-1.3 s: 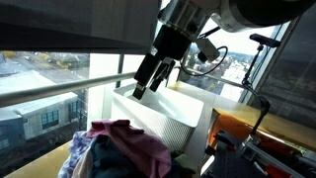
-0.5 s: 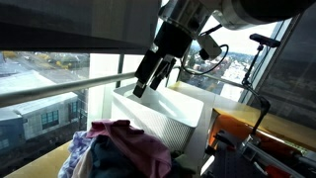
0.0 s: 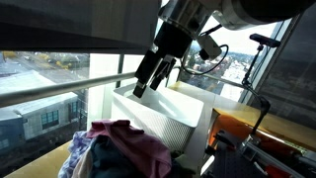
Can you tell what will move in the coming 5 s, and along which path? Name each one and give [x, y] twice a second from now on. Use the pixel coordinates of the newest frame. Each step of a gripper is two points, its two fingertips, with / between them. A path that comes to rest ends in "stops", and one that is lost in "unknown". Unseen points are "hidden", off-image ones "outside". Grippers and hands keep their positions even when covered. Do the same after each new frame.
pink cloth: [136, 144] [136, 144] [136, 144] [135, 145] [133, 146] [131, 147] [129, 147] [130, 147] [122, 154] [110, 162] [103, 149]
dark teal garment: [118, 161] [118, 161] [118, 161] [118, 161] [118, 162] [118, 163] [118, 164] [118, 164] hidden [133, 176] [117, 170]
gripper: [152, 89]/[138, 95] [158, 100]/[148, 118] [163, 121]/[156, 154] [160, 148]/outside outside outside [115, 162]/[113, 166] [130, 137]/[118, 160] [137, 139]/[123, 167] [122, 166]/outside [109, 151]/[104, 158]

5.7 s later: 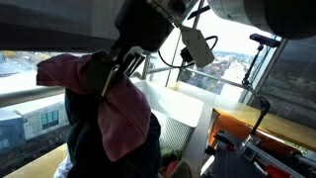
pink cloth: [106, 96] [138, 59] [169, 22] [183, 10] [191, 13] [185, 32] [182, 62] [184, 83] [181, 97] [177, 113] [174, 119]
dark teal garment: [109, 141] [127, 105] [146, 69] [160, 55] [174, 54] [175, 70] [171, 91] [172, 103] [174, 110] [176, 120] [177, 126]
gripper: [105, 93]/[99, 97] [135, 37]/[131, 36] [168, 17]/[165, 15] [178, 15]/[176, 14] [188, 18]/[186, 16] [182, 35]/[180, 35] [176, 63]/[174, 63] [181, 81]/[179, 82] [183, 97]/[181, 98] [181, 102]/[174, 107] [175, 92]/[163, 100]

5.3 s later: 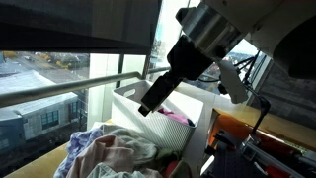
peach cloth: [103, 158] [103, 158] [103, 158] [101, 160] [99, 161] [96, 163] [94, 165] [83, 152] [84, 133] [92, 119] [113, 92]
light grey waffle towel: [113, 173] [113, 173] [113, 173] [113, 174] [114, 175] [114, 175] [114, 175] [111, 165] [110, 148] [116, 134] [132, 111]
cream towel: [129, 144] [129, 144] hidden hidden hidden hidden hidden [126, 159] [127, 154] [129, 145] [129, 129]
purple patterned cloth: [81, 154] [81, 154] [81, 154] [81, 154] [80, 155] [79, 155] [77, 156] [77, 158] [77, 159] [78, 158] [86, 155]
gripper: [159, 96]/[143, 111] [126, 119]/[96, 154] [104, 145]/outside [116, 145]/outside [127, 167]/outside outside outside [103, 157]/[103, 157] [105, 118]/[105, 118] [113, 97]/[113, 97] [132, 68]/[132, 68]

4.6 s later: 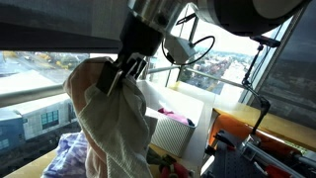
peach cloth: [94, 116] [118, 86] [132, 79] [136, 80] [141, 77] [146, 74] [151, 74] [150, 92] [149, 107] stops
light grey waffle towel: [118, 131] [136, 106] [150, 87] [155, 88] [160, 84] [165, 80] [169, 79] [163, 94] [159, 107] stops
cream towel: [129, 143] [129, 126] [122, 128] [122, 128] [122, 127] stops
purple patterned cloth: [79, 158] [88, 155] [94, 153] stops
red plush radish with green leaves: [169, 167] [168, 167] [165, 172] stops
gripper: [116, 92]/[116, 92] [136, 63]/[136, 63] [153, 50]/[153, 50] [160, 51]/[160, 51] [172, 38]/[172, 38] [175, 35]/[175, 35] [172, 48]/[172, 48] [173, 56]/[170, 56] [176, 55]/[167, 56] [165, 59]/[153, 63] [150, 101]/[135, 120]

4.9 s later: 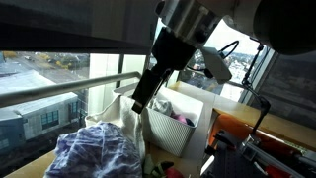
cream towel: [122, 125] [122, 125] [122, 125] [121, 130] [119, 136] [119, 138] [123, 134] [135, 116] [148, 97] [162, 82] [166, 98]
purple patterned cloth: [94, 153] [94, 153] [94, 153] [91, 158] [88, 163] [89, 161] [98, 141] [116, 97] [139, 56] [168, 35] [171, 66]
gripper: [152, 93]/[137, 109] [133, 139]/[116, 171] [123, 133]/[105, 158] [116, 160]/outside outside outside [112, 147]/[112, 147] [121, 92]/[121, 92] [148, 40]/[148, 40] [175, 23]/[175, 23] [174, 60]/[174, 60]

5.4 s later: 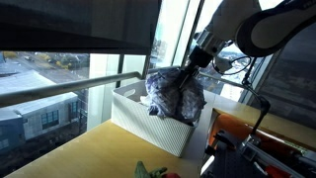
purple patterned cloth: [175, 95] [172, 96] [169, 97] [165, 102] [163, 104] stops
red plush radish with green leaves: [158, 174] [158, 174] [158, 174] [158, 174] [158, 174] [158, 174] [158, 174] [157, 175] [152, 175] [142, 163] [136, 148]
gripper: [179, 89]/[179, 89] [181, 88]/[180, 88] [179, 77]/[178, 77] [180, 70]/[172, 72] [181, 86]/[170, 93] [185, 122]/[176, 142] [183, 149]/[174, 175] [177, 166]/outside outside [157, 176]/outside [151, 108]/[151, 108]

